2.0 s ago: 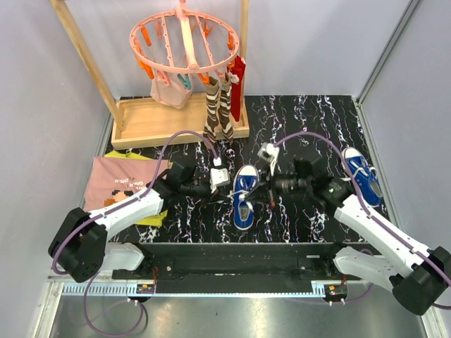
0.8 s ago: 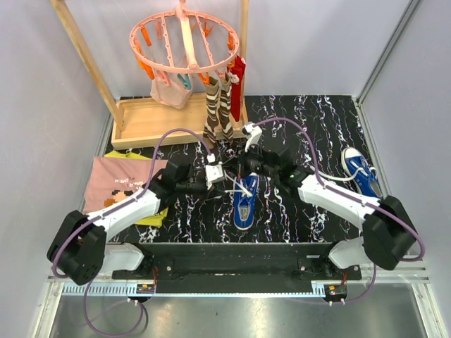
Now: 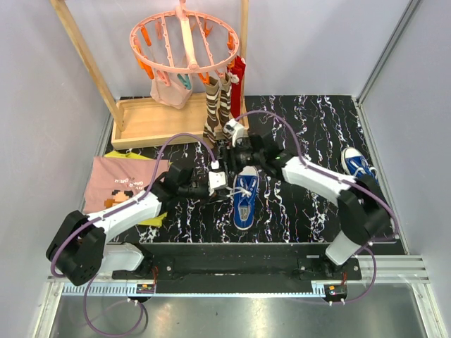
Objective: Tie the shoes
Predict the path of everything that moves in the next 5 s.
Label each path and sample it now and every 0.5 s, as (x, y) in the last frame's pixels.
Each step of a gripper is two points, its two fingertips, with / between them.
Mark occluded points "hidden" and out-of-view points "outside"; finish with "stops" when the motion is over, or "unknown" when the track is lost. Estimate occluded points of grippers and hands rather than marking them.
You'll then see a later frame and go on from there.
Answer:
white shoelace: (238, 190) (230, 192) (228, 192) (228, 192) (230, 192) (228, 192) (228, 192) (226, 191) stops
robot's left gripper: (228, 197)/(228, 197) (229, 196)/(229, 196) (231, 193)/(231, 193) (231, 193)/(231, 193) (231, 193)/(231, 193) (231, 193)/(231, 193) (231, 193)/(231, 193) (214, 180)/(216, 188) (207, 175)/(212, 183) (213, 177)/(218, 184) (213, 183)/(213, 183)
robot's right gripper: (209, 173)/(218, 168) (231, 193)/(235, 187) (233, 198)/(236, 189) (235, 195)/(236, 181) (233, 190)/(233, 182) (235, 196)/(234, 186) (233, 195)/(233, 189) (233, 194)/(233, 194) (236, 197)/(236, 197) stops

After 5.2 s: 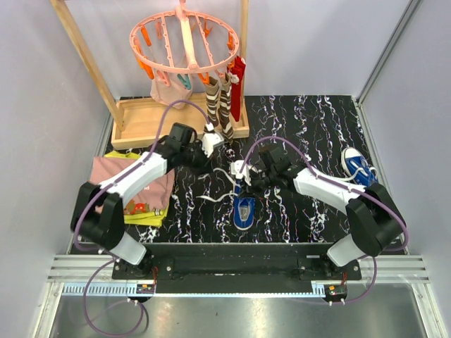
white shoelace: (226, 187) (230, 188) (236, 190) (241, 195) (244, 199) stops
robot's left gripper: (213, 172)/(213, 172) (207, 191)/(207, 191) (222, 215)/(222, 215) (258, 215)/(258, 215) (270, 218)/(270, 218) (245, 191)/(245, 201) (228, 180)/(230, 188) (235, 183)/(237, 192) (238, 188)/(238, 188) stops
robot's right gripper: (238, 196)/(238, 196) (237, 187)/(237, 187) (239, 185)/(239, 185) (239, 186)/(239, 186) (239, 187)/(239, 187) (239, 190)/(239, 190) (239, 190)/(239, 190) (239, 189)/(239, 189) (240, 189)/(240, 189) (243, 198)/(245, 179) (244, 200)/(248, 183)

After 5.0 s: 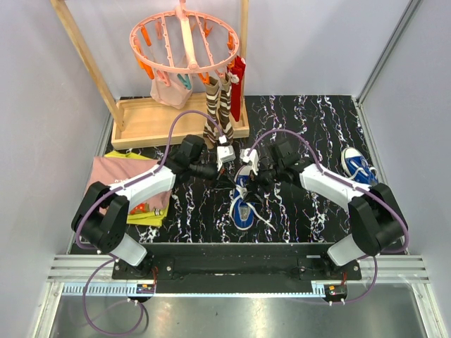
robot's left gripper: (237, 186)/(237, 186) (235, 185)/(235, 185) (233, 187)/(233, 187) (226, 191)/(226, 191) (228, 198)/(228, 198) (227, 176)/(229, 179) (242, 175)/(244, 177) (244, 184)/(245, 186) (245, 185)/(247, 188) stops
robot's right gripper: (244, 201)/(248, 184) (246, 197)/(248, 191) (248, 194)/(248, 191) (249, 191)/(249, 191) stops

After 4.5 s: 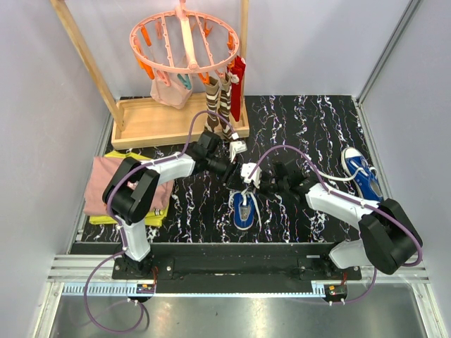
robot's left gripper: (245, 186)/(247, 190) (245, 186)/(247, 191) (246, 186)/(248, 190) (247, 188)/(247, 188) (247, 188)/(247, 188) (247, 188)/(247, 188) (247, 188)/(247, 188) (245, 188)/(245, 188) (241, 189)/(241, 189) (231, 184)/(231, 184) (225, 184)/(225, 184)
robot's right gripper: (248, 189)/(248, 189) (248, 188)/(248, 188) (248, 188)/(248, 188) (249, 188)/(249, 188) (251, 195)/(254, 185) (251, 203)/(253, 197) (248, 205)/(250, 198) (252, 195)/(252, 195) (258, 198)/(258, 198) (266, 204)/(266, 204) (269, 206)/(269, 206)

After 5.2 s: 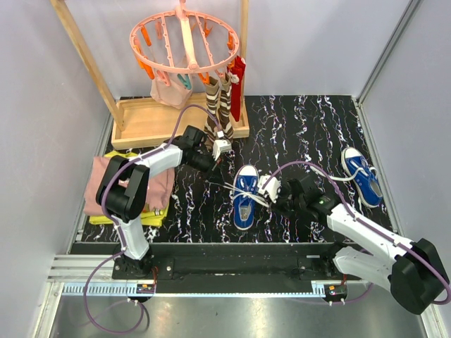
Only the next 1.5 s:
robot's left gripper: (224, 183)/(224, 183) (224, 181)/(224, 181) (222, 175)/(226, 180) (189, 142)/(204, 155)
robot's right gripper: (271, 207)/(271, 207) (272, 206)/(272, 206) (265, 206)/(271, 190) (277, 174)/(295, 157)

